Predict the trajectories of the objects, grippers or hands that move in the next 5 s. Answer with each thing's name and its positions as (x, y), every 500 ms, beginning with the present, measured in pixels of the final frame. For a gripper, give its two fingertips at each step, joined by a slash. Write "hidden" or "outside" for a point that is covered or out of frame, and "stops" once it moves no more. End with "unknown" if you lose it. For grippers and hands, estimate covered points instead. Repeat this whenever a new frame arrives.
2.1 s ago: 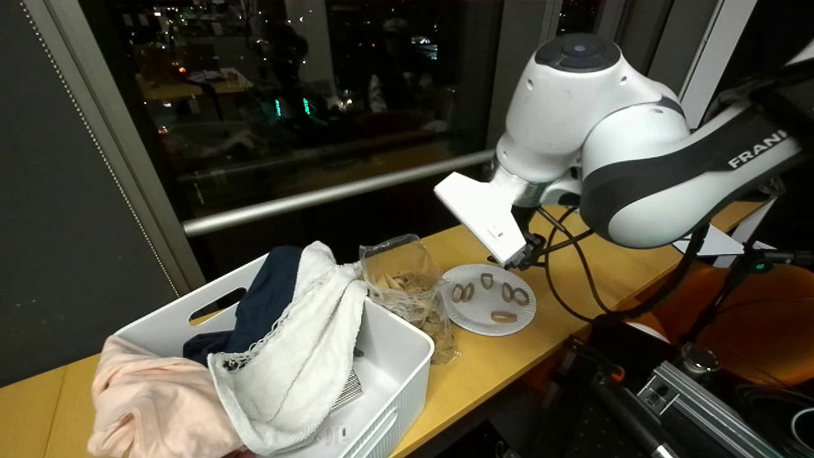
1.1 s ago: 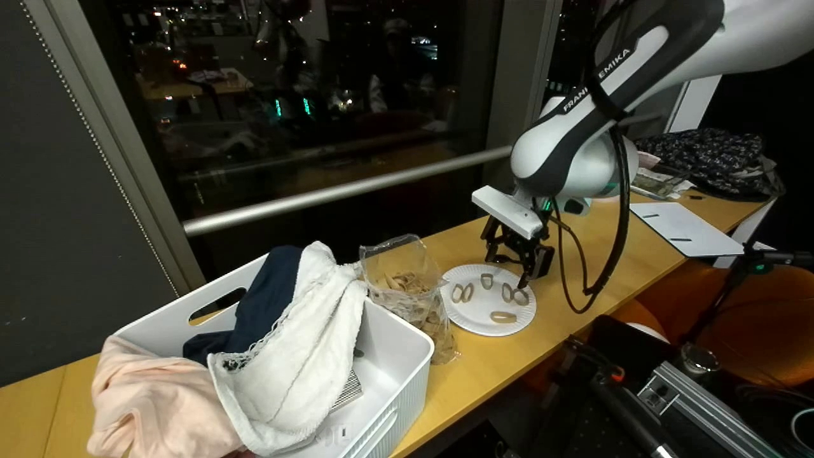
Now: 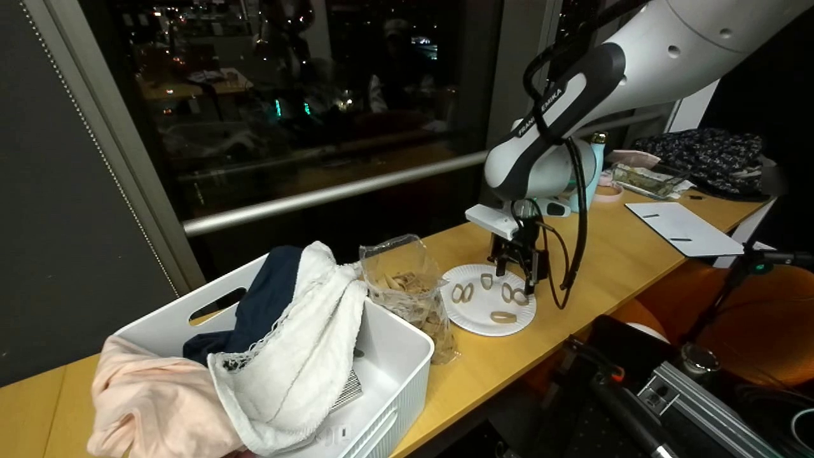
gripper: (529, 293)/(502, 276) (521, 281)/(498, 263) (518, 288)/(494, 272) (509, 289)/(486, 271) (502, 290)/(479, 272) (502, 291)/(479, 273) (506, 298)/(484, 280) (499, 294)/(490, 286) (495, 288)/(494, 287) (489, 280)/(489, 279) (480, 288)/(479, 288)

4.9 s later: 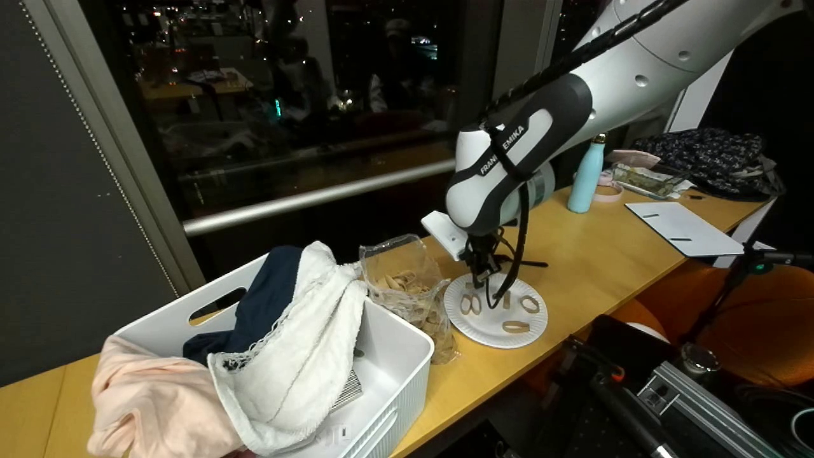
tan rubber band: (473, 286) (483, 304) (483, 305) (481, 303) (481, 303) (482, 305) (481, 300) (480, 294) (483, 280) (493, 244) (472, 205)
tan rubber band: (466, 304) (466, 304) (466, 304) (466, 304) (466, 304) (468, 306) (470, 300) (471, 293) (475, 279) (485, 242) (457, 203)
gripper: (479, 285)/(479, 285) (492, 304)/(483, 295) (491, 303)/(474, 286) (478, 300)/(462, 282) (481, 312)/(464, 293) (484, 317)/(468, 299) (476, 310)/(472, 305) (475, 304)/(474, 304) (480, 280)/(480, 279) (491, 242)/(491, 242) (467, 193)/(466, 192)

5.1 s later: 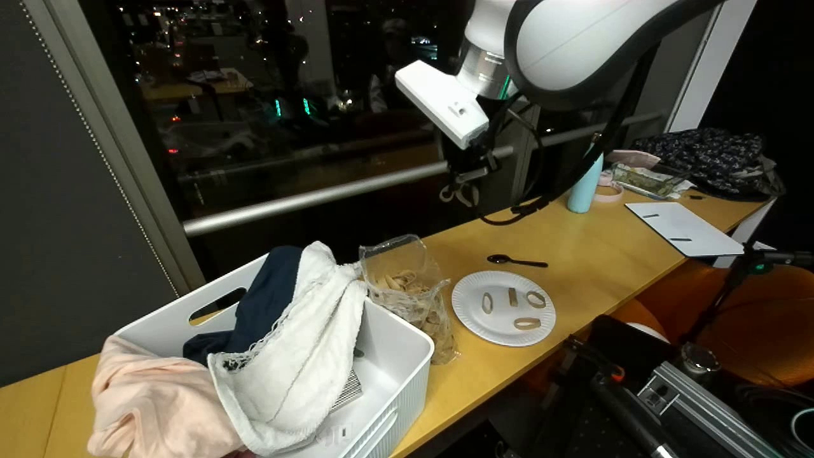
tan rubber band: (467, 195) (431, 215) (404, 243) (394, 261) (399, 273) (407, 279) stops
tan rubber band: (449, 192) (410, 214) (387, 241) (380, 259) (385, 272) (389, 279) stops
gripper: (453, 187)/(453, 186) (411, 205)/(411, 205) (390, 229)/(389, 228) (379, 246)/(377, 246) (396, 264)/(375, 252) (434, 244)/(392, 214) (503, 261)/(464, 234) (535, 285)/(495, 265) (531, 307)/(496, 289) (532, 322)/(498, 305) (536, 327)/(503, 308)

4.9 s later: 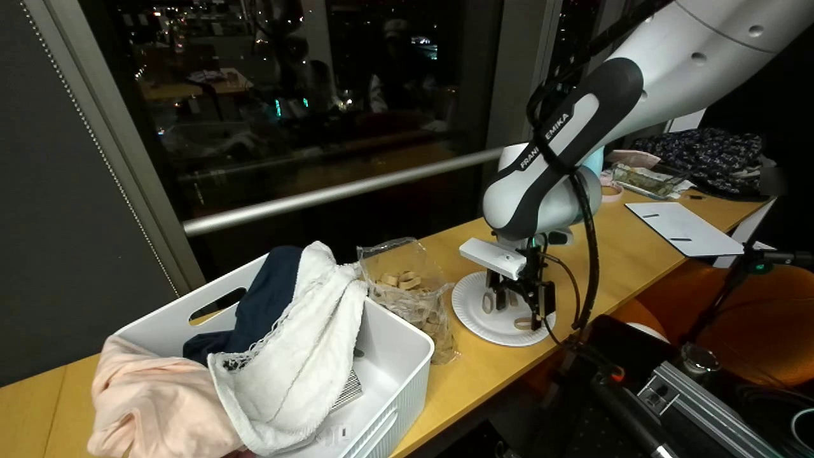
white paper plate: (504, 308) (504, 308) (504, 308) (504, 308) (514, 314) (521, 319) (520, 318) (514, 315) (517, 312) stops
tan rubber band: (487, 303) (487, 303) (487, 303) (488, 303) (497, 306) (505, 308) (502, 307) (499, 303) (501, 298) stops
tan rubber band: (513, 296) (513, 296) (513, 296) (513, 297) (524, 304) (533, 309) (530, 309) (524, 307) stops
tan rubber band: (535, 299) (535, 299) (535, 299) (536, 300) (547, 309) (556, 317) (554, 317) (548, 320) stops
tan rubber band: (527, 323) (527, 323) (527, 323) (527, 323) (529, 322) (528, 321) (519, 316) (513, 313) (517, 314) stops
gripper: (536, 327)/(503, 309) (535, 327)/(505, 308) (536, 332)/(509, 312) (526, 331)/(505, 311) (525, 330)/(517, 323) (522, 325)/(522, 325) (507, 317)/(507, 316) (504, 316)/(500, 311) (520, 311)/(506, 294) (524, 304)/(507, 279) (531, 316)/(514, 289)

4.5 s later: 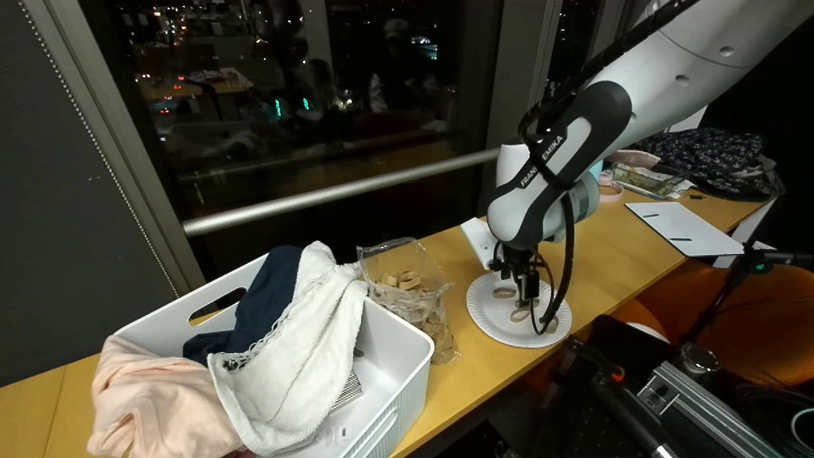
tan rubber band: (527, 303) (527, 303) (527, 303) (527, 303) (527, 303) (526, 302) (521, 298) (519, 292) (515, 263) (497, 222) (440, 217)
tan rubber band: (520, 314) (520, 314) (520, 314) (520, 314) (520, 314) (519, 312) (513, 303) (510, 299) (508, 269) (490, 227) (435, 221)
gripper: (524, 304)/(507, 279) (531, 316)/(513, 289) (532, 313)/(515, 285) (529, 311)/(513, 284) (526, 310)/(510, 283) (522, 308)/(512, 291) (517, 302)/(516, 300) (515, 296)/(514, 295) (513, 266)/(512, 265) (496, 207)/(495, 206) (433, 187)/(432, 186)

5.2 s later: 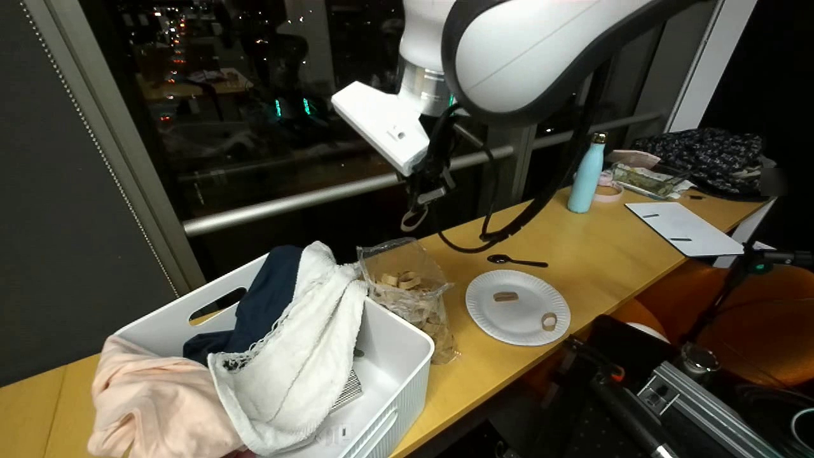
tan rubber band: (417, 215) (392, 248) (387, 264) (392, 268) (398, 271) (404, 273) stops
tan rubber band: (413, 219) (387, 252) (382, 268) (387, 271) (393, 273) (399, 275) stops
gripper: (417, 206)/(416, 205) (394, 239)/(393, 238) (395, 260)/(387, 255) (437, 268)/(406, 245) (526, 269)/(492, 236) (553, 302)/(519, 274) (570, 311)/(534, 291) (557, 311)/(524, 294) (558, 326)/(527, 307) (561, 323)/(532, 304) (555, 323)/(529, 301)

